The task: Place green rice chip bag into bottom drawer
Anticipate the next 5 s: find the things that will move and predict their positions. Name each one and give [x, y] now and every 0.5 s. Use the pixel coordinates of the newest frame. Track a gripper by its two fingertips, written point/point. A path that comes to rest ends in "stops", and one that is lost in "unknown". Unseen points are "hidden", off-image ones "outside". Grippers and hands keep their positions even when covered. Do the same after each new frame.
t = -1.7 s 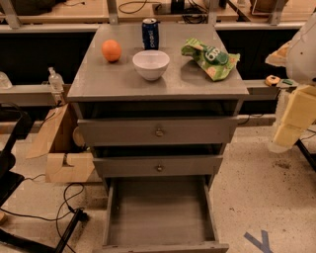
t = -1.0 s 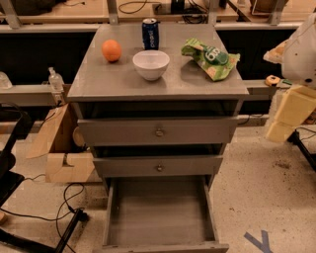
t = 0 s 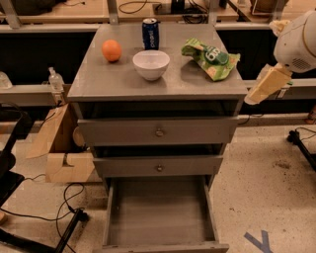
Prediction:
robot gripper with yellow fingers: [248, 101]/[270, 25] [249, 96]/[270, 21] [244, 87]/[268, 20] [236, 78]/[266, 19] [229, 68]/[264, 19] [219, 69]/[257, 24] [209, 71]/[250, 30] [201, 67]/[231, 37] [196, 63]/[215, 43] [199, 59]/[207, 49] [199, 57]/[205, 49]

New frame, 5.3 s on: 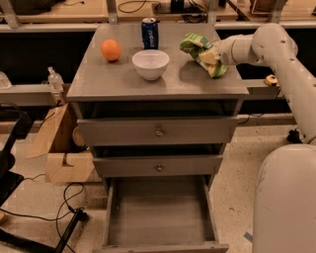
green rice chip bag: [205, 55] [207, 44] [214, 25] [218, 37] [218, 45] [216, 51] [215, 57] [215, 96] [226, 158] [218, 176] [211, 194]
robot gripper with yellow fingers: [199, 56]/[204, 48] [201, 46]/[206, 37] [209, 28]/[215, 17] [213, 40]/[220, 26] [214, 48]/[221, 34] [214, 55]/[221, 41] [213, 62]/[220, 47] [213, 103]/[220, 85] [226, 167]/[232, 146] [218, 184]/[225, 164] [211, 202]/[217, 183]

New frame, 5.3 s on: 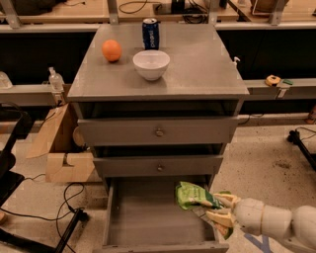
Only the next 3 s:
green rice chip bag: [206, 206] [193, 213] [186, 215] [178, 211] [170, 205] [170, 205] [171, 211]
robot gripper with yellow fingers: [206, 213]/[212, 196] [192, 218]/[197, 203] [184, 219]/[189, 205] [177, 215]/[181, 202] [169, 207]/[173, 197] [169, 207]/[173, 197] [166, 208]/[171, 196]

